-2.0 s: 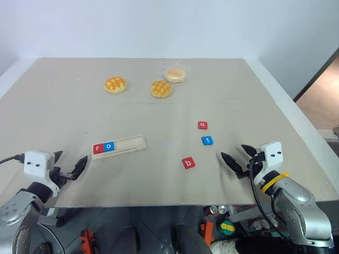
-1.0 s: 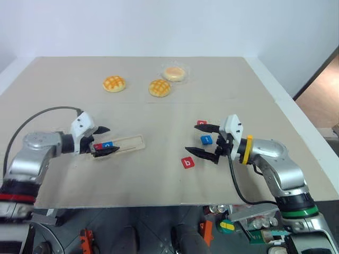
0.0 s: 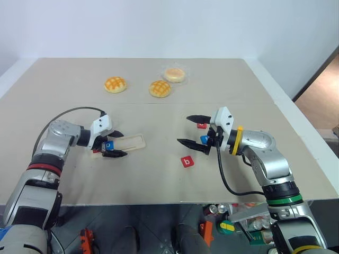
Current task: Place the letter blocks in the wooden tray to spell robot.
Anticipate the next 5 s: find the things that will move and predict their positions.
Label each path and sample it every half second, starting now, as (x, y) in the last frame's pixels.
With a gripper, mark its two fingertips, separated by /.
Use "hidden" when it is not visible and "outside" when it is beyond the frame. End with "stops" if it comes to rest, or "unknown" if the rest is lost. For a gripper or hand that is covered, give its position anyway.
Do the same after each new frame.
wooden tray: (118, 146) (118, 147) (131, 152) (149, 158) stops
red letter r block: (97, 148) (98, 148) (111, 151) (128, 154) (132, 156) stops
blue letter o block: (108, 146) (109, 147) (121, 150) (139, 155) stops
red letter b block: (188, 161) (185, 161) (188, 163) (190, 163) (189, 163) (187, 163) (188, 162) (188, 162) (187, 163) (187, 159) (162, 158)
left gripper: (124, 135)/(128, 153) (125, 138)/(127, 154) (138, 142)/(139, 160) (157, 148)/(156, 168) (159, 150)/(160, 170) (157, 154)/(157, 177) (151, 155)/(155, 179) (150, 154)/(156, 177) (149, 151)/(157, 174) (144, 146)/(154, 167) (123, 144)/(136, 163)
right gripper: (186, 117)/(177, 139) (186, 119)/(177, 141) (186, 124)/(179, 146) (189, 131)/(186, 154) (189, 134)/(186, 157) (185, 141)/(185, 164) (182, 148)/(183, 171) (183, 153)/(182, 175) (185, 156)/(183, 173) (186, 153)/(184, 165) (162, 152)/(161, 163)

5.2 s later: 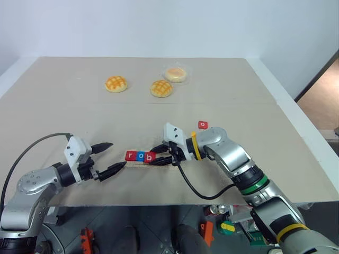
red letter o block: (203, 125) (201, 125) (201, 124) (201, 125) (201, 125) (198, 123) (198, 123) (198, 123) (196, 124) (196, 132) (193, 148)
left gripper: (113, 144)/(127, 162) (115, 146)/(129, 165) (119, 148)/(132, 168) (124, 149)/(136, 170) (132, 149)/(142, 173) (136, 149)/(145, 174) (134, 146)/(145, 170) (134, 133)/(150, 153) (136, 133)/(151, 152) (135, 138)/(149, 158) (136, 141)/(148, 161)
right gripper: (150, 151)/(149, 163) (150, 151)/(148, 162) (149, 150)/(147, 162) (162, 133)/(157, 149) (191, 104)/(179, 118) (199, 109)/(188, 122) (204, 98)/(187, 107) (207, 117)/(188, 121) (202, 122)/(190, 125) (201, 129)/(190, 134) (198, 144)/(188, 149)

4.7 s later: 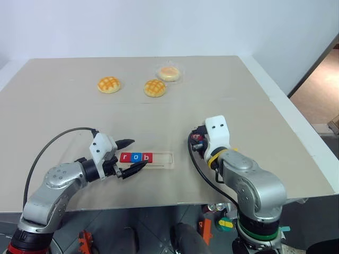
red letter o block: (197, 137) (191, 155) (192, 160) (190, 160) (191, 159) (192, 162) (192, 165) (184, 162) (169, 159) (162, 157) (162, 158)
left gripper: (135, 140)/(148, 160) (136, 141)/(148, 161) (146, 148)/(155, 172) (151, 151)/(158, 178) (148, 152)/(156, 177) (147, 151)/(156, 175) (147, 150)/(156, 175) (141, 149)/(151, 171) (133, 148)/(144, 168) (130, 149)/(142, 168) (129, 150)/(142, 170)
right gripper: (202, 134)/(191, 139) (195, 151)/(185, 156) (206, 127)/(191, 143) (192, 139)/(191, 161) (188, 148)/(187, 170) (190, 155)/(187, 178) (191, 159)/(188, 173) (182, 157)/(180, 168) (168, 153)/(166, 164) (161, 150)/(159, 162) (159, 148)/(158, 165)

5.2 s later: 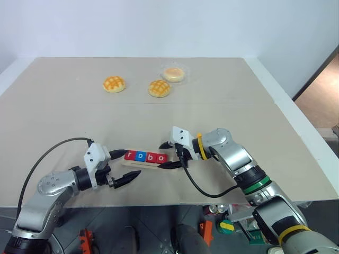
left gripper: (129, 151)/(141, 170) (132, 148)/(144, 169) (137, 150)/(148, 174) (137, 149)/(148, 172) (136, 150)/(147, 172) (138, 151)/(148, 174) (144, 154)/(153, 180) (150, 156)/(156, 184) (151, 157)/(157, 185) (151, 150)/(159, 176) (150, 148)/(160, 173)
right gripper: (158, 148)/(157, 167) (165, 134)/(159, 152) (172, 153)/(169, 162) (171, 159)/(169, 164) (167, 160)/(166, 163) (173, 152)/(170, 157) (193, 133)/(184, 145) (206, 124)/(195, 139) (207, 127)/(198, 142) (209, 130)/(194, 137) (211, 134)/(199, 138)

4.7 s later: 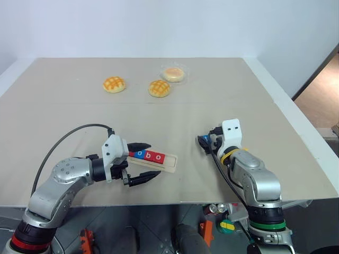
blue letter t block: (205, 140) (205, 140) (199, 148) (193, 156) (192, 158) (192, 158) (192, 159) (184, 160) (172, 158) (171, 160) (170, 161)
left gripper: (151, 146)/(161, 171) (150, 149)/(159, 175) (149, 150)/(157, 176) (149, 151)/(157, 176) (150, 151)/(158, 177) (151, 151)/(158, 177) (151, 149)/(158, 175) (145, 146)/(154, 170) (136, 146)/(147, 168) stops
right gripper: (211, 131)/(198, 136) (210, 136)/(199, 139) (205, 145)/(194, 149) (202, 144)/(186, 150) (198, 144)/(185, 155) (191, 149)/(187, 167) (188, 153)/(188, 171) (182, 154)/(180, 165) (171, 152)/(168, 164) (170, 154)/(166, 165) (170, 148)/(164, 165)

